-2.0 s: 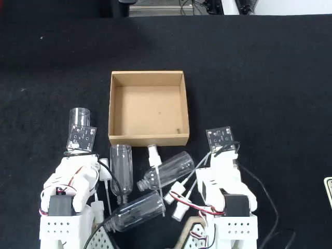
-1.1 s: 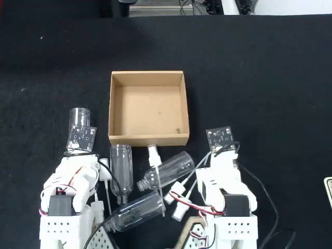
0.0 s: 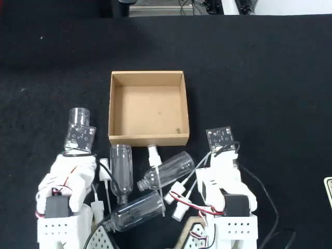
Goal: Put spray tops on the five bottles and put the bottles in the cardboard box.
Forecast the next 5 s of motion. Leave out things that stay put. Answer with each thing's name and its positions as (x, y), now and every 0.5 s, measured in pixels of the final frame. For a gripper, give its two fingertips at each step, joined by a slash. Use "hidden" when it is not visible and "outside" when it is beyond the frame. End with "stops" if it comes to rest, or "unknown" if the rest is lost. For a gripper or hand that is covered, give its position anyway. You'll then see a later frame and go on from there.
clear plastic bottle: (78, 135) (79, 135) (79, 135) (64, 142) (44, 152) (25, 161) (18, 173) (16, 177) (13, 179) (9, 173) (6, 167)
left gripper: (88, 164)/(82, 163) (82, 154)/(73, 152) (87, 140)/(63, 137) (74, 145)/(48, 143) (56, 155)/(31, 155) (38, 164)/(15, 166) (33, 171)/(7, 174) outside outside outside outside

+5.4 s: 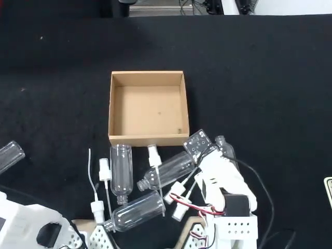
clear plastic bottle: (3, 161) (5, 166) (6, 170) (9, 175) (12, 179) (14, 184) (17, 181) (20, 175) (27, 179) (32, 180) (29, 177)
left gripper: outside outside (15, 182)/(1, 183) (16, 183)/(1, 184) (18, 186)/(2, 187) (20, 189)/(3, 190) (29, 185)/(8, 189) (40, 180)/(15, 186) (44, 184)/(20, 189) (44, 187)/(22, 190) (39, 189)/(18, 189)

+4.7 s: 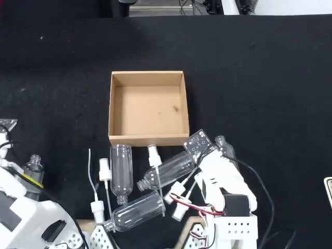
clear plastic bottle: (33, 179) (26, 176) (20, 170) (26, 165) (41, 167) (41, 167) (41, 167) (39, 166) (46, 143) (75, 96) (121, 71)
white spray top: (182, 185) (182, 185) (182, 185) (182, 185) (183, 183) (188, 176) (190, 177) (196, 179) (198, 149) (192, 88) (209, 23)
white spray top: (186, 199) (186, 199) (186, 199) (186, 199) (186, 199) (187, 199) (189, 200) hidden (193, 201) stops
clear plastic bottle: (227, 165) (227, 165) hidden (227, 165) (227, 165) (227, 165) (228, 165) (232, 165) (239, 165) hidden (228, 165)
left gripper: (43, 187)/(22, 190) (36, 191)/(16, 189) (33, 183)/(12, 180) (40, 174)/(19, 172) (54, 176)/(33, 175) (54, 176)/(33, 175) (54, 176)/(33, 175) (53, 175)/(32, 174) (60, 152)/(38, 150) (87, 109)/(64, 104) (134, 81)/(111, 76)
right gripper: (210, 169)/(215, 165) (209, 167)/(215, 161) (199, 159)/(212, 139) (179, 180)/(188, 159) (178, 196)/(181, 175) (177, 198)/(176, 178) (179, 196)/(177, 180) (184, 193)/(180, 181) (183, 157)/(186, 147) (181, 83)/(197, 75) (194, 17)/(220, 12)

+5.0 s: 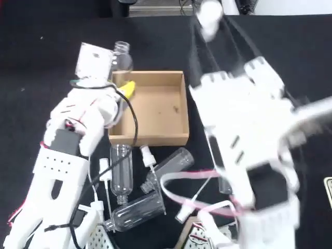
clear plastic bottle: (121, 71) (127, 84) (133, 95) (133, 96) (133, 97) (132, 97) (132, 96) (132, 96) hidden hidden hidden
white spray top: (209, 23) (161, 6) (136, 9) (135, 22) (138, 32) (138, 44) (148, 58) (146, 65) hidden hidden hidden
left gripper: (134, 81)/(111, 76) (142, 87)/(118, 81) (153, 94)/(128, 86) (148, 98)/(125, 84) (147, 99)/(126, 84) (147, 101)/(128, 85) (150, 100)/(129, 86) (148, 101)/(128, 86) outside outside outside
right gripper: (194, 17)/(220, 12) (147, 0)/(172, 0) (122, 0)/(145, 0) (123, 17)/(144, 11) (126, 29)/(148, 23) (127, 41)/(146, 35) (139, 54)/(157, 50) (137, 56)/(163, 47) (153, 76)/(178, 69) (174, 102)/(195, 97) (196, 128)/(213, 125)

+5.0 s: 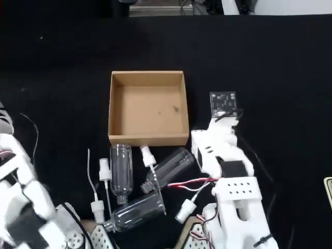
clear plastic bottle: hidden hidden hidden hidden (1, 137) (2, 133) (2, 127) (2, 127) (2, 127) (37, 104) (89, 74)
left gripper: outside outside outside (2, 125)/(0, 139) (6, 122)/(0, 135) (6, 116)/(0, 127) (1, 110)/(0, 122) (1, 108)/(0, 120) (1, 107)/(0, 118) (42, 84)/(29, 92) (102, 55)/(73, 59)

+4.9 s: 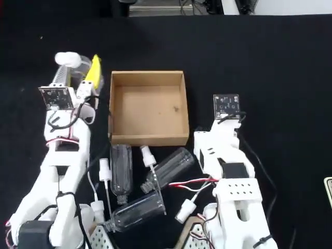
clear plastic bottle: (84, 74) (110, 74) (114, 75) (117, 83) (118, 84) (118, 85) (119, 85) (121, 83) stops
white spray top: (71, 61) (99, 59) (103, 60) (110, 69) (108, 69) (110, 71) (112, 70) (113, 67) (115, 68) stops
left gripper: (96, 54)/(67, 58) (123, 59)/(96, 60) (127, 60)/(101, 62) (130, 68)/(103, 69) (130, 68)/(104, 71) (131, 72)/(105, 73) (131, 73)/(106, 73) (132, 70)/(108, 70) (136, 72)/(109, 70) (138, 78)/(108, 73) (136, 82)/(105, 75)

